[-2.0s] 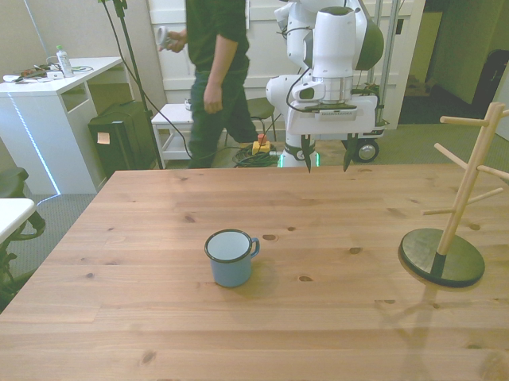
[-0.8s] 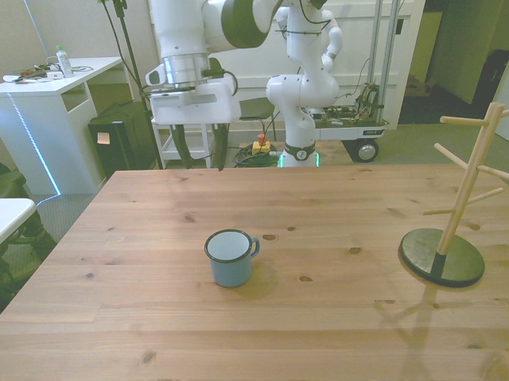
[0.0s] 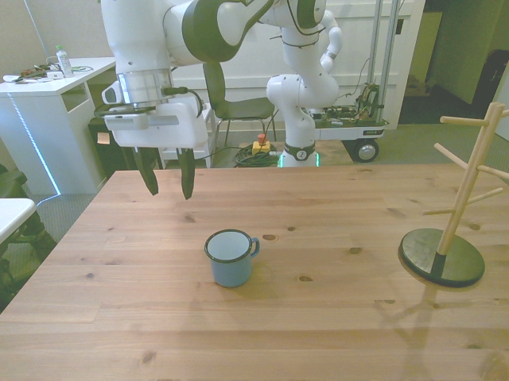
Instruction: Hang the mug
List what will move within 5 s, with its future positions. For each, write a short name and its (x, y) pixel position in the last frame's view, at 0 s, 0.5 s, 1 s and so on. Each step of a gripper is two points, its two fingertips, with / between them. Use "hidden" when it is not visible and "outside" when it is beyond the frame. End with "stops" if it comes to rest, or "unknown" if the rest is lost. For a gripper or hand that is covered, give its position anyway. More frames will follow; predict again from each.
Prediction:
blue enamel mug: (231, 258) (231, 258) (231, 258) (232, 258) (232, 258) (232, 254) (229, 233) (226, 212) (234, 187) (284, 143) (334, 99)
robot gripper: (154, 194)/(188, 199) (173, 221)/(206, 229) (202, 239)/(240, 244) (205, 242)/(241, 248) (202, 241)/(230, 247) (200, 237)/(220, 242) (201, 217)/(215, 220) (201, 198)/(211, 199) (212, 173)/(217, 172) (261, 127)/(267, 125) (311, 81)/(318, 78)

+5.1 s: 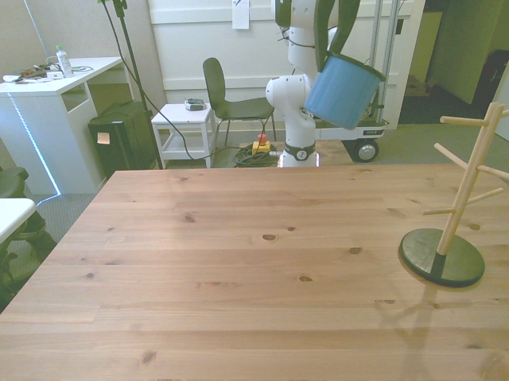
blue enamel mug: (344, 90) (394, 102) (439, 112) (462, 119) (472, 130) (471, 144) (466, 148) (458, 152) (451, 156) stops
robot gripper: (321, 71)/(328, 68) (372, 83)/(379, 80) (419, 93)/(426, 91) (443, 99)/(451, 98) (458, 112)/(466, 111) (457, 133)/(464, 131) (453, 138)/(464, 137) (444, 136)/(463, 137) (436, 133)/(461, 138) (410, 110)/(460, 115) (326, 129)/(387, 131)

